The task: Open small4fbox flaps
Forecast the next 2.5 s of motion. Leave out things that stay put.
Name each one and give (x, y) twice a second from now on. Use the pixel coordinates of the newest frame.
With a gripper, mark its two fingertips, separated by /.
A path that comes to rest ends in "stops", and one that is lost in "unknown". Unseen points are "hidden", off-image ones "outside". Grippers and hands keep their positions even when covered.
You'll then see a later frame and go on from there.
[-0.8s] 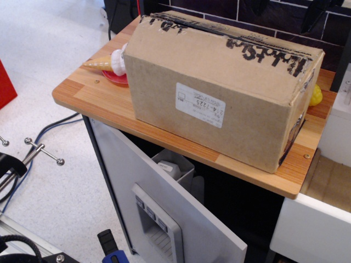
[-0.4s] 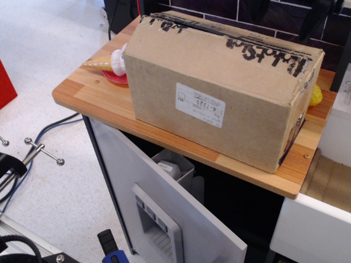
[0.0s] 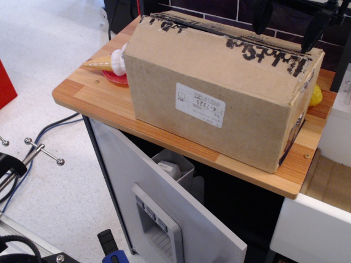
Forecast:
cardboard box flap: (215, 58) (211, 58) (208, 58) (204, 61) (198, 75) (192, 86)
black robot gripper: (258, 34)/(304, 52) (248, 39)/(297, 57) (238, 45)/(290, 61) (229, 53)/(284, 69) (222, 76)/(281, 91) (217, 94)/(279, 108)

